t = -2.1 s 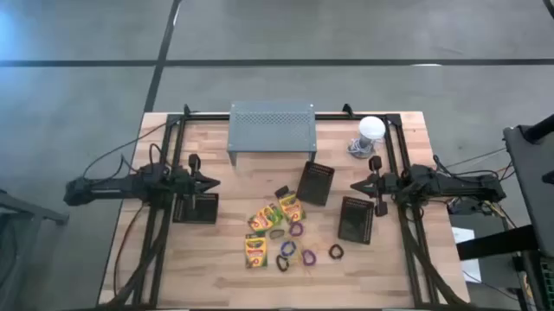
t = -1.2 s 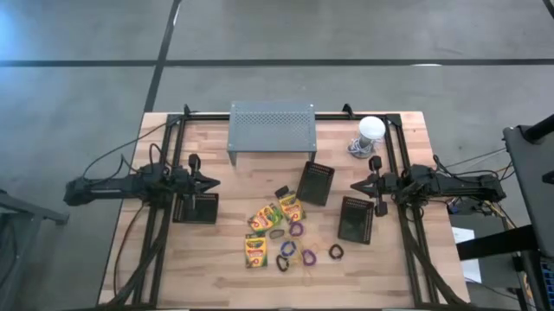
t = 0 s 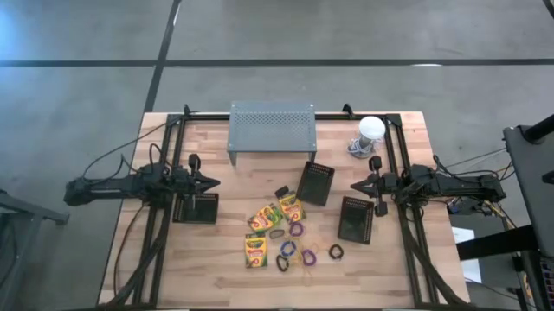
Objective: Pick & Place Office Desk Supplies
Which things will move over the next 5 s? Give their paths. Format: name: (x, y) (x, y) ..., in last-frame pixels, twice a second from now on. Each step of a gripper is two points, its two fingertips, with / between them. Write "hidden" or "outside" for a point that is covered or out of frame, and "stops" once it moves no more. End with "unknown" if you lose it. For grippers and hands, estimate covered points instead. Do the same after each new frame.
black plastic basket: (315, 183) (315, 183) (315, 183) (315, 183) (315, 183) (315, 183) (315, 182) (315, 181) (320, 175) (320, 175) (311, 171)
robot's right gripper: (350, 187)/(350, 187) (350, 187)/(350, 187) (357, 179)/(357, 179) (343, 182)/(343, 182) (316, 203)/(316, 200) (303, 210)/(306, 200) (305, 211)/(308, 203) (315, 189)/(325, 178) (322, 183)/(329, 176) (324, 184)/(324, 184) (313, 203)/(313, 202)

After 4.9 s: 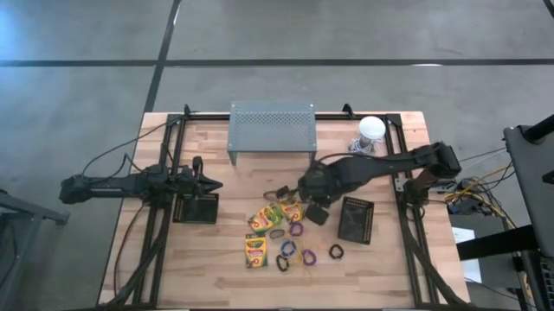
black plastic basket: (316, 180) (293, 136) (296, 118) (298, 124) stops
black plastic basket: (356, 220) (356, 220) (356, 220) (356, 220) (356, 220) (356, 220) (356, 220) (355, 220) (353, 218) (342, 221) (288, 210)
robot's right gripper: (318, 201)/(318, 201) (302, 154)/(302, 153) (303, 139)/(303, 138) (303, 143)/(303, 142) (303, 147)/(304, 142) (297, 161)/(299, 156) (327, 229)/(329, 225) (352, 241)/(356, 230) (351, 246)/(354, 236) (348, 245)/(348, 244) (285, 241)/(285, 241)

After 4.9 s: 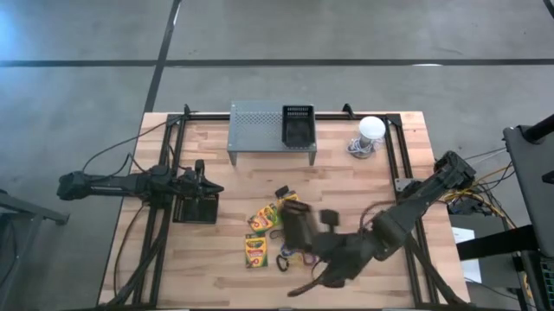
black plastic basket: (298, 226) (250, 143) (266, 130) stops
robot's right gripper: (302, 248)/(302, 247) (258, 163)/(258, 162) (267, 147)/(267, 147) (269, 144)/(270, 140) (280, 138)/(282, 132) (326, 123)/(328, 122) (320, 128)/(321, 127) (322, 129)/(323, 128) (323, 129)/(325, 128) (322, 131)/(323, 130) (323, 134)/(324, 133)

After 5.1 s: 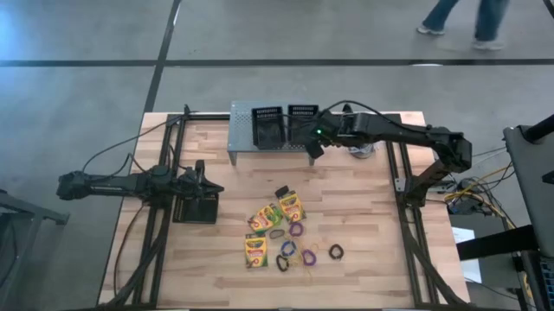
black plastic basket: (196, 208) (196, 208) (196, 208) (196, 208) (196, 208) (196, 209) (196, 209) (199, 210) (204, 213) (209, 215) (228, 162)
robot's left gripper: (224, 189)/(224, 190) (223, 195)/(223, 196) (224, 194)/(224, 194) (226, 200)/(226, 201) (203, 206)/(204, 208) (204, 209)/(208, 220) (216, 204)/(222, 214) (213, 206)/(216, 211) (213, 220)/(213, 220) (217, 233)/(217, 233) (231, 180)/(231, 181)
robot's right gripper: (321, 133)/(322, 132) (330, 146)/(331, 145) (311, 205)/(312, 204) (303, 213)/(304, 212) (295, 219)/(296, 218) stops

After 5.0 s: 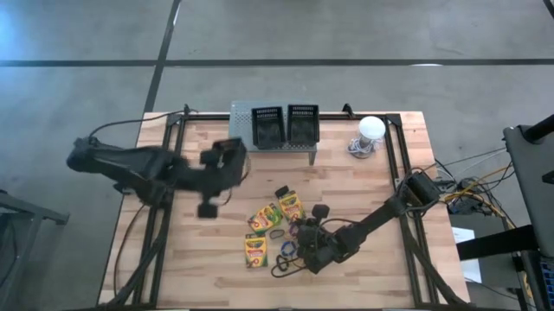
black plastic basket: (228, 162) (234, 133) (237, 130) stops
robot's left gripper: (231, 180)/(231, 181) (240, 153)/(240, 154) (243, 147)/(243, 149) (247, 137)/(247, 146) (236, 147)/(238, 158) (231, 222)/(229, 233) (225, 229)/(225, 240) (234, 231)/(234, 241) (243, 222)/(244, 232) (249, 219)/(250, 228) (249, 219)/(251, 229)
robot's right gripper: (296, 220)/(296, 218) (296, 219)/(296, 218) (295, 219)/(296, 218) (296, 220)/(296, 219) (295, 220)/(296, 218) (292, 220)/(293, 219) (288, 221)/(289, 220) (281, 227)/(281, 225) (269, 228)/(272, 217) (273, 225)/(275, 214) (271, 219)/(272, 216)

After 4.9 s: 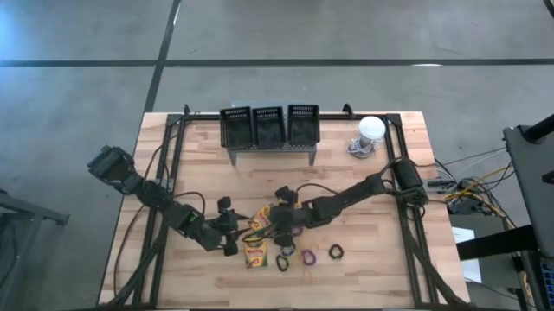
green hair tie: (271, 214) (271, 213) hidden hidden hidden (299, 131) stops
robot's right gripper: (271, 220)/(272, 215) (270, 211)/(270, 211) (264, 151)/(264, 151) (293, 119)/(293, 119) (297, 122)/(299, 119) (296, 156)/(300, 149) (315, 233)/(317, 227) (291, 222)/(295, 213) (273, 217)/(275, 207) (273, 206)/(273, 206) (283, 209)/(283, 209)

